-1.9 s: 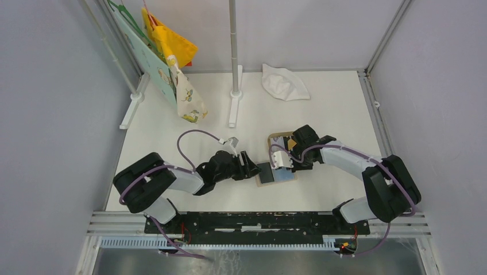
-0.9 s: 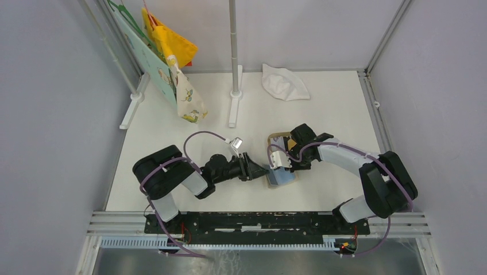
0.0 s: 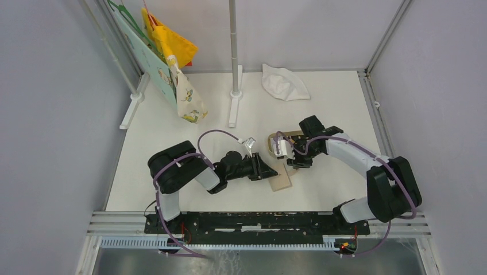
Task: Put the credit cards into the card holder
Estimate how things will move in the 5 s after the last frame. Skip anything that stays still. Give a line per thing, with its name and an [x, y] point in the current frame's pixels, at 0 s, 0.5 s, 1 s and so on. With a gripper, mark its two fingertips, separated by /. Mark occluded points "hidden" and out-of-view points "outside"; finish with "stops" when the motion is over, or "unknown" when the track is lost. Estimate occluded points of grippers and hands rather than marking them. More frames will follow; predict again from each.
tan card holder: [279, 178] [280, 178] [279, 178] [279, 178] [279, 179] [278, 179] [276, 181] [275, 182] [274, 183] [272, 185] [270, 186]
robot's left gripper: [275, 173]/[277, 173] [277, 173]/[278, 173] [276, 173]/[278, 173] [263, 167]/[270, 169] [249, 164]/[259, 168] [245, 163]/[257, 168] [253, 162]/[263, 167] [259, 166]/[265, 170] [267, 170]/[267, 171] [263, 175]/[263, 175] [260, 176]/[260, 176]
robot's right gripper: [293, 168]/[292, 162] [289, 172]/[287, 164] [288, 178]/[286, 174] [288, 179]/[286, 174] [287, 179]/[285, 174] [286, 179]/[284, 174] [284, 180]/[282, 175] [282, 182]/[280, 177] [282, 182]/[279, 176] [281, 175]/[277, 166] [274, 173]/[270, 152]

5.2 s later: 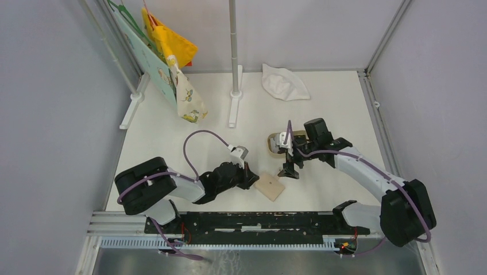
robot's left gripper: [259, 176]/[259, 176] [260, 178]/[260, 178] [260, 179]/[260, 179] [262, 179]/[262, 179] [261, 179]/[261, 179] [261, 179]/[261, 179] [260, 178]/[263, 179] [270, 179]/[270, 179] stops
robot's right gripper: [278, 174]/[277, 153] [283, 163]/[286, 153] [282, 168]/[284, 161] [281, 169]/[283, 167] [281, 168]/[282, 167] [281, 169]/[281, 168] [281, 169]/[281, 169] [281, 168]/[281, 168] [278, 170]/[278, 170] [277, 180]/[277, 180] [275, 181]/[275, 181]

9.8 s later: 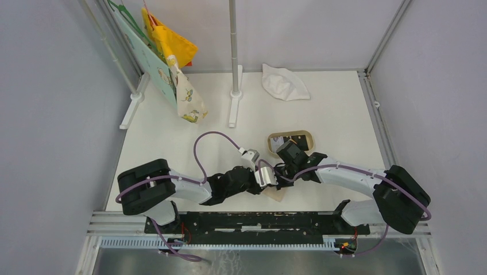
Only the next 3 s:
robot's left gripper: [270, 183]/[270, 183] [269, 183]/[269, 183] [266, 179]/[266, 179] [252, 169]/[259, 172] [224, 141]/[242, 146] [221, 144]/[239, 151] [219, 145]/[237, 153]
robot's right gripper: [273, 185]/[273, 185] [274, 185]/[274, 185] [281, 189]/[279, 175] [290, 164]/[295, 141] [300, 121]/[320, 101] [299, 126]/[320, 108] [299, 127]/[319, 108]

